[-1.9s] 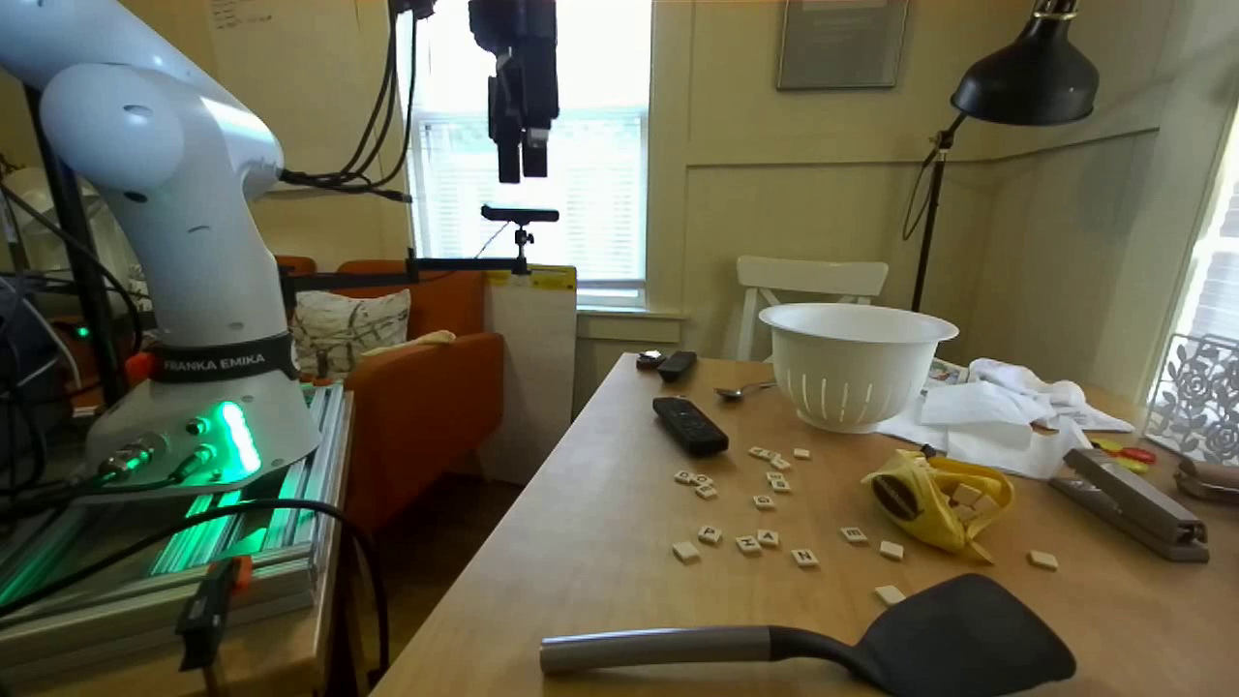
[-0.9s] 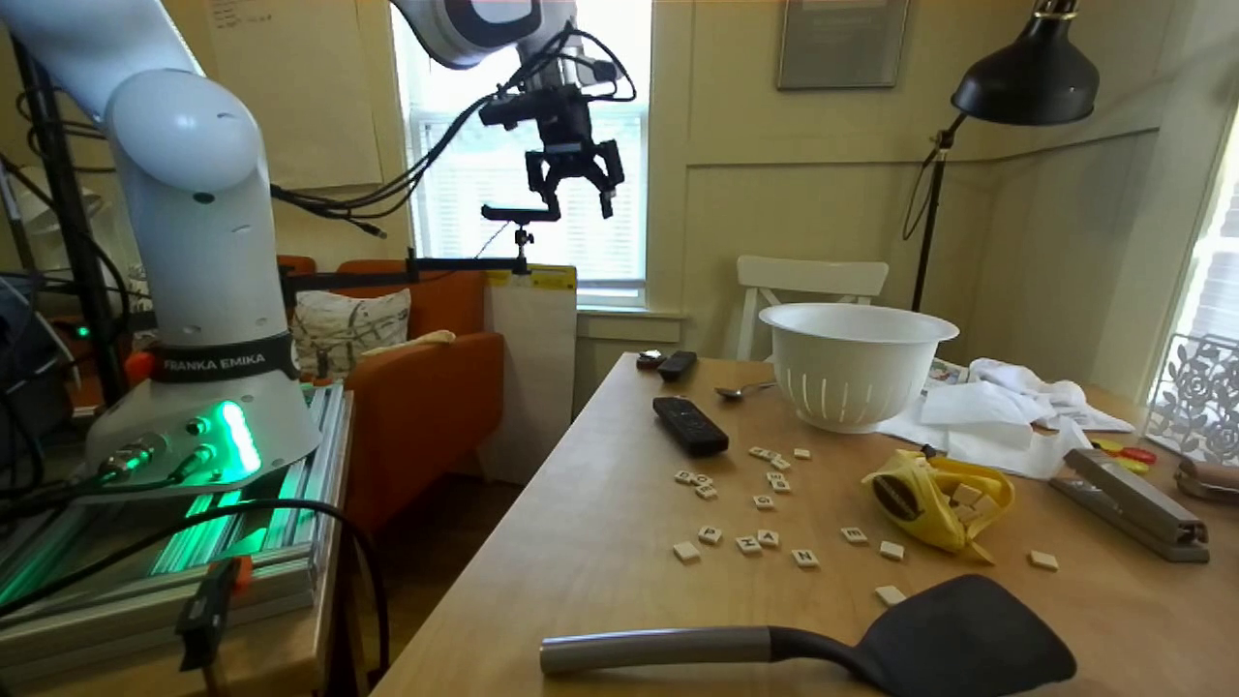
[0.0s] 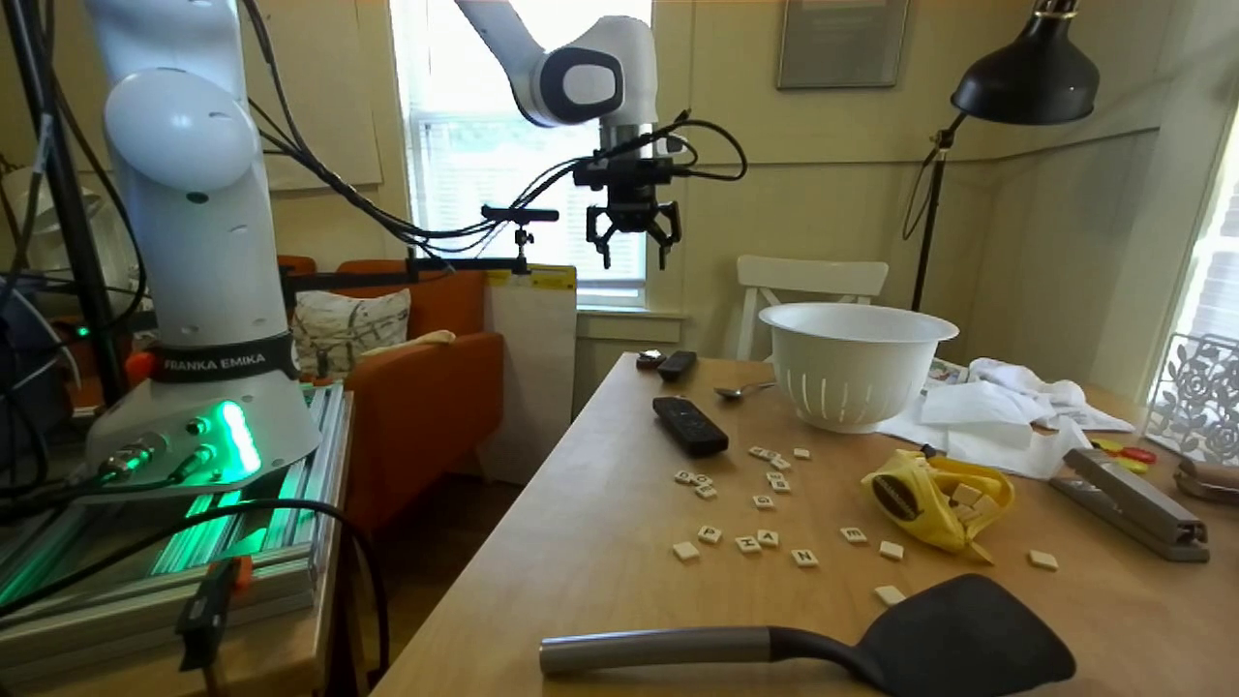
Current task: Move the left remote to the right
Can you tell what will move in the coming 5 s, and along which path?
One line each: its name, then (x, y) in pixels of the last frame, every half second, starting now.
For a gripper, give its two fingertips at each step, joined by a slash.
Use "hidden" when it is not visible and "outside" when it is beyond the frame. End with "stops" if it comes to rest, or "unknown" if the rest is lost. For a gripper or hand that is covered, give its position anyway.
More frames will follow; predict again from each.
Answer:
long black remote: (678, 364) (678, 364) (678, 364) (678, 364) (678, 364) (678, 364) (687, 353) (704, 333) (721, 312) (729, 292) (730, 273)
gripper: (662, 269)/(611, 269) (668, 272)/(619, 276) (665, 304)/(620, 311) (681, 320)/(638, 328) (688, 340)/(644, 346) (691, 355)/(651, 359) (689, 365)/(658, 368) (688, 369)/(665, 370) (717, 335)/(694, 337) (741, 286)/(722, 289) (716, 273)/(706, 275)

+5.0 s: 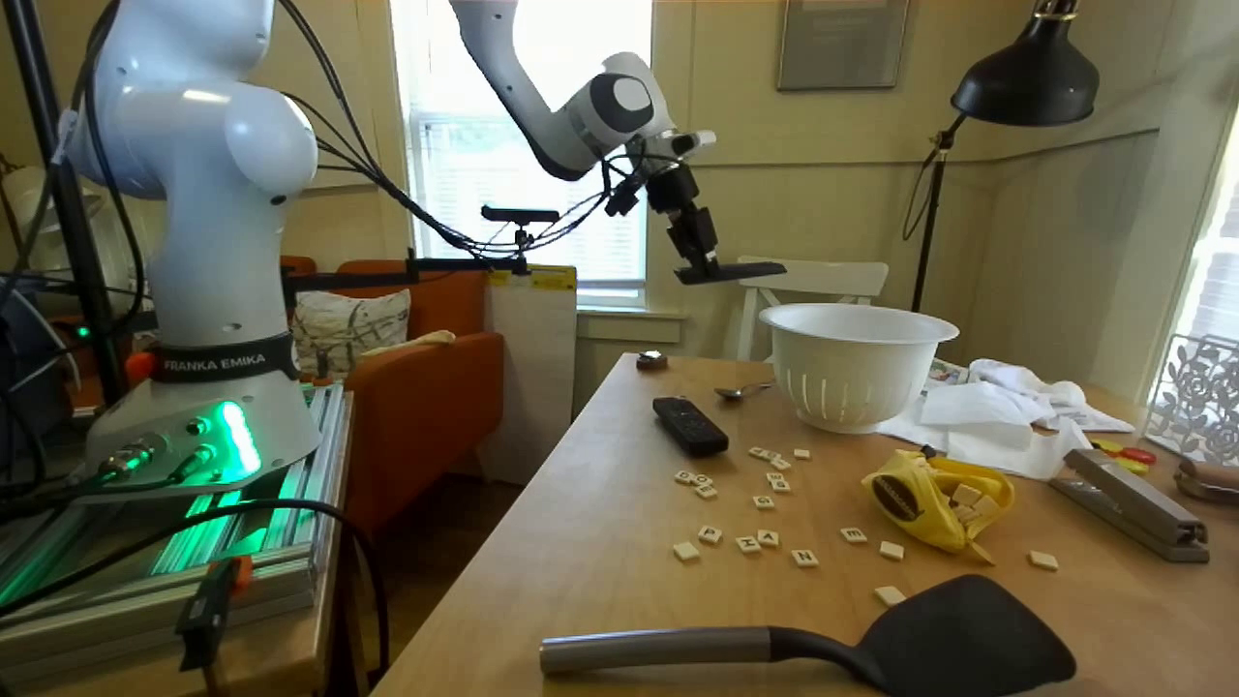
long black remote: (730, 273) (675, 271) (662, 300) (652, 330) (641, 366) (615, 415) (606, 441) (614, 447) (629, 451) stops
gripper: (716, 273)/(706, 275) (652, 270)/(657, 273) (635, 302)/(654, 306) (631, 319)/(652, 323) (610, 349)/(638, 354) (596, 395)/(629, 405) (591, 421)/(623, 432) (604, 429)/(637, 436) (618, 428)/(652, 434) (631, 422)/(693, 432) (606, 327)/(667, 352)

